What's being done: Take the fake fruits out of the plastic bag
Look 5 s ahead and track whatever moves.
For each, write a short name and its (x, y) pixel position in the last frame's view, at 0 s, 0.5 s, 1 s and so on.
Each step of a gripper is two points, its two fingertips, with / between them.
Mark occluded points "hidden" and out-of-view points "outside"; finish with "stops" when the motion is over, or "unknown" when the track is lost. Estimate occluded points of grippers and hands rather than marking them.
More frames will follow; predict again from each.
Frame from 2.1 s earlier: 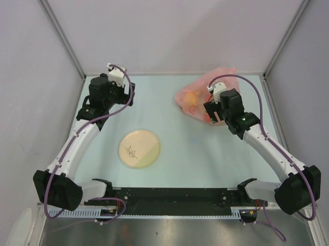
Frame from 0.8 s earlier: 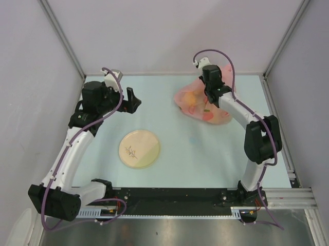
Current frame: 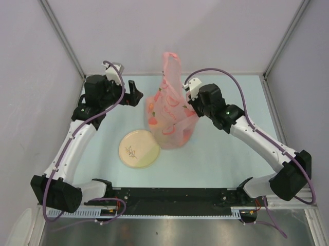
pink plastic bag: (171, 112) (172, 111) (175, 108) (178, 107) (182, 106) (180, 106) (179, 106) (179, 106) (180, 107) (183, 108) (184, 107)
beige round plate: (139, 149) (139, 149) (139, 149) (139, 149) (139, 149) (139, 149) (139, 149) (143, 149) (161, 153) (179, 160) (179, 160)
robot's left gripper: (126, 90)/(143, 94) (159, 53)/(173, 62) (175, 56)/(175, 56) (165, 16)/(165, 16) (163, 64)/(163, 64) (147, 104)/(157, 111) (103, 119)/(117, 116) (110, 148)/(121, 143) (151, 150)/(152, 150) (141, 150)/(153, 151) (154, 95)/(167, 105)
robot's right gripper: (195, 104)/(195, 104) (197, 104)/(197, 104) (203, 99)/(203, 99) (224, 33)/(224, 33) (224, 76)/(224, 76) (208, 118)/(221, 111) (201, 109)/(216, 98) (196, 111)/(210, 100) (195, 110)/(209, 100) (199, 109)/(213, 99) (198, 113)/(211, 104)

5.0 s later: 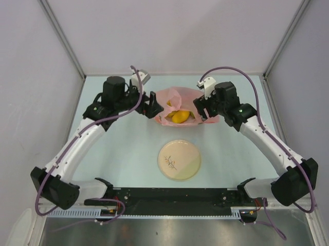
green pear: (194, 115) (194, 115) (194, 111) (194, 109) (195, 109) hidden hidden hidden hidden (196, 108) (195, 109)
yellow-green starfruit: (172, 114) (171, 115) (173, 110) (172, 110) (172, 111) (172, 112) (172, 111) (170, 108) (167, 106) stops
robot's left gripper: (150, 99)/(163, 109) (173, 92)/(182, 107) (168, 105)/(168, 105) (162, 107)/(162, 107) (158, 107)/(158, 107) (152, 109)/(152, 109) (152, 109)/(152, 109) (153, 102)/(153, 102) (155, 100)/(155, 100) (155, 101)/(155, 101) (156, 103)/(156, 103)
robot's right gripper: (198, 112)/(212, 102) (195, 118)/(207, 108) (205, 115)/(206, 115) (207, 103)/(221, 98) (188, 100)/(190, 98) (205, 114)/(210, 110) (187, 105)/(195, 93) (183, 114)/(184, 112) (180, 108)/(183, 98) (184, 110)/(182, 98) (185, 106)/(185, 105)

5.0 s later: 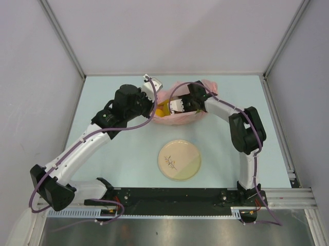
pink plastic bag: (184, 103) (182, 110) (179, 109) (180, 108) (181, 107) (179, 108) (177, 109) (181, 110) (181, 110) (182, 110) (183, 108)
red watermelon slice: hidden (186, 97) (194, 134) (185, 143) stops
yellow-green starfruit: (167, 107) (170, 110) (170, 111) (171, 109) hidden (171, 107) (170, 109) (171, 111) stops
robot's left gripper: (157, 103)/(157, 103) (156, 109)/(156, 109) (156, 100)/(156, 100) (156, 85)/(156, 85) (152, 82)/(152, 82) (153, 86)/(153, 86) (157, 90)/(157, 90) (154, 102)/(154, 102) stops
robot's right gripper: (185, 106)/(185, 105) (187, 96)/(188, 95) (192, 134)/(192, 133) (182, 143)/(182, 142) (180, 147)/(181, 138) (181, 138)/(184, 124) (184, 105)/(184, 105) (191, 124)/(191, 124) (189, 113)/(197, 106) (191, 112)/(196, 102) (190, 105)/(195, 96)

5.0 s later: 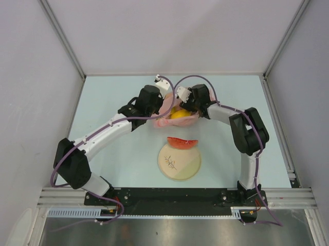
green pear: hidden (199, 112) (198, 112) (197, 112) (196, 111) (196, 111) (196, 110) (194, 109) (189, 113) (179, 149) (166, 151)
robot's left gripper: (156, 102)/(156, 102) (158, 101)/(158, 101) (159, 99)/(159, 99) (161, 97)/(161, 97) (163, 99)/(163, 99) (163, 102)/(163, 102) (164, 104)/(164, 104) (164, 103)/(164, 103) (164, 103)/(164, 103) (157, 95)/(157, 95) (156, 93)/(156, 93)
robot's right gripper: (190, 106)/(194, 97) (188, 89)/(193, 84) (192, 98)/(193, 97) (189, 106)/(199, 100) (197, 110)/(203, 109) (204, 106)/(209, 106) (203, 102)/(207, 102) (196, 94)/(196, 94) (187, 97)/(187, 97) (171, 137)/(171, 137) (155, 145)/(155, 145)

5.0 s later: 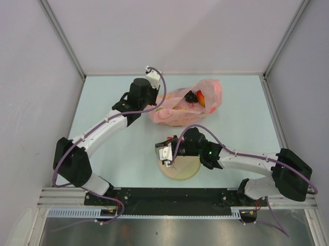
pink plastic bag: (187, 104) (187, 103) (187, 103) (186, 103) (184, 105) (183, 106) (181, 93) (193, 81) (196, 97) (198, 103) (198, 102)
yellow mango: (180, 112) (180, 112) (180, 112) (180, 112) (179, 113) (179, 113) hidden hidden (192, 100) (188, 108) hidden
yellow-green starfruit: (175, 109) (173, 108) (173, 108) (173, 108) (173, 110) (173, 110) hidden hidden (185, 91) hidden hidden
dark grape bunch: (191, 97) (189, 96) (189, 96) (189, 96) (188, 96) hidden hidden hidden (204, 92) hidden hidden
red-orange mango: (200, 98) (201, 98) (201, 98) (201, 98) hidden hidden hidden hidden hidden (203, 108) hidden
robot's left gripper: (156, 93)/(156, 93) (153, 93)/(153, 93) (154, 94)/(154, 94) (154, 96)/(154, 96) (153, 103)/(153, 103) (149, 104)/(149, 104) (158, 54)/(158, 54) (161, 37)/(161, 37) (164, 105)/(164, 105) (160, 106)/(160, 106) (157, 101)/(157, 101)
robot's right gripper: (155, 145)/(155, 145) (154, 148)/(154, 148) (158, 149)/(157, 146) (160, 148)/(160, 132) (187, 87)/(187, 87) (188, 107)/(188, 107) (214, 79)/(214, 79) (229, 49)/(229, 49) (230, 118)/(230, 118) (199, 113)/(200, 112) (190, 109)/(192, 102)

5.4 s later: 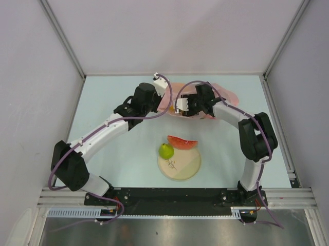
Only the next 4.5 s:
yellow mango: hidden hidden hidden (186, 84) (189, 115) (193, 150) (195, 161) stops
robot's left gripper: (156, 99)/(156, 99) (156, 99)/(156, 99) (156, 99)/(156, 99) (157, 100)/(157, 100) (159, 101)/(159, 101) (159, 101)/(159, 101) (157, 104)/(157, 104) (155, 104)/(155, 104) stops
robot's right gripper: (187, 110)/(186, 100) (188, 103)/(186, 92) (190, 103)/(190, 96) (187, 94)/(188, 85) (187, 126)/(187, 116) (196, 155)/(193, 145) (196, 165)/(189, 157) (196, 167)/(187, 162) (196, 167)/(186, 161) (200, 154)/(190, 144)

